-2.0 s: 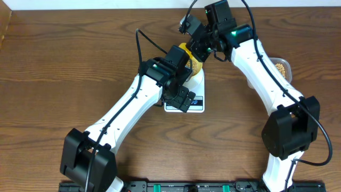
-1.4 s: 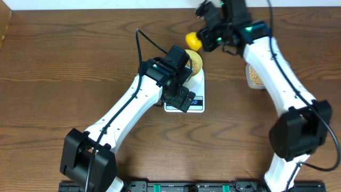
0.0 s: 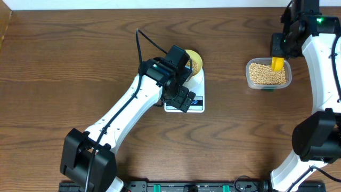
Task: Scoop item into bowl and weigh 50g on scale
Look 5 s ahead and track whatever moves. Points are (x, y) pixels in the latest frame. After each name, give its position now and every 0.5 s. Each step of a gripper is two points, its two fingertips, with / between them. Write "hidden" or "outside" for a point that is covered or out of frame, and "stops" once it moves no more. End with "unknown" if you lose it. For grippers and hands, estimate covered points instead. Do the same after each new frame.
yellow scoop: (278, 62) (274, 69) (272, 74) (273, 76) (272, 77) (272, 76) (272, 76) (272, 74) (273, 71) (273, 67) (274, 66)
robot's right gripper: (279, 52)/(279, 52) (275, 59)/(277, 59) (274, 65)/(276, 65) (270, 70)/(273, 71) (271, 71)/(273, 71) (271, 68)/(274, 69) (268, 66)/(277, 68) (271, 68)/(271, 68) (271, 66)/(271, 66) (279, 62)/(279, 62) (276, 61)/(276, 61)

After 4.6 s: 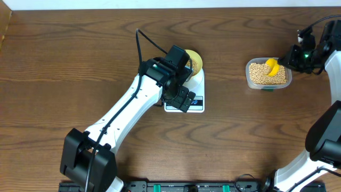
yellow scoop: (273, 67) (274, 66) (275, 66) (265, 59) (238, 48) (207, 48) (194, 53) (189, 55) stops
robot's right gripper: (279, 60)/(279, 60) (276, 61)/(276, 61) (286, 60)/(286, 60) (279, 54)/(279, 54) (249, 41)/(249, 41) (215, 42)/(215, 42) (201, 46)/(201, 46) (194, 49)/(194, 49) stops

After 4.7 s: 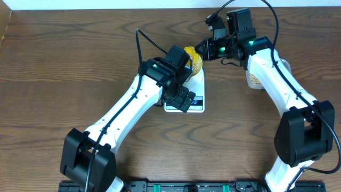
yellow scoop: (191, 54) (190, 53) (189, 51) (188, 50) (190, 53) (190, 51) (190, 34) (193, 4) (201, 1) hidden hidden
robot's right gripper: (196, 49)/(196, 49) (196, 47)/(196, 47) (196, 45)/(196, 45) (193, 48)/(193, 48) (194, 53)/(194, 53) (194, 52)/(194, 52) (193, 36)/(193, 36) (199, 11)/(199, 11) (204, 5)/(204, 5) outside outside

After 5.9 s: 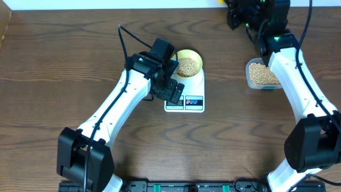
yellow scoop: (222, 1) (199, 36) (193, 47) (190, 51) (188, 56) (187, 57) (187, 57) (186, 59) (185, 61) (186, 61) (188, 58)
robot's right gripper: outside (202, 37)/(202, 37) (188, 49)/(188, 49) (188, 51)/(188, 51) (190, 55)/(190, 55) (189, 58)/(189, 58) (189, 58)/(189, 58) (188, 59)/(188, 59) (188, 61)/(188, 61) (188, 59)/(188, 59) (195, 53)/(195, 53)

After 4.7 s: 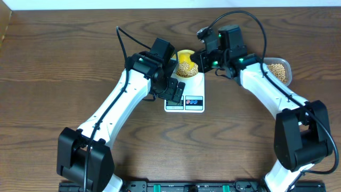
yellow scoop: (186, 60) (190, 57) (188, 52) (188, 50) (189, 49) (188, 51) (187, 52) (186, 55) (186, 58) (185, 59) (182, 62)
robot's right gripper: (192, 57)/(192, 57) (197, 52)/(197, 52) (195, 47)/(195, 47) (196, 45)/(196, 45) (197, 46)/(197, 46) (192, 49)/(192, 49) (194, 48)/(194, 48) (193, 52)/(193, 52) (190, 54)/(190, 54) (192, 60)/(192, 60) (187, 66)/(187, 66)

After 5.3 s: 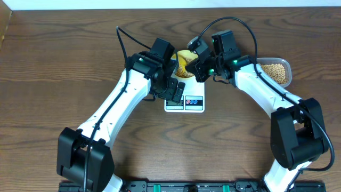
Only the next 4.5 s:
yellow scoop: (181, 63) (186, 60) (189, 55) (189, 48) (191, 45) (198, 38) (232, 33) (263, 40) (267, 56) (279, 54)
robot's right gripper: (186, 69)/(186, 69) (192, 65)/(192, 65) (199, 57)/(199, 57) (201, 50)/(201, 50) (201, 49)/(201, 49) (207, 41)/(207, 41) (250, 32)/(250, 32) (274, 50)/(274, 50) (276, 59)/(276, 59) (285, 58)/(285, 58)

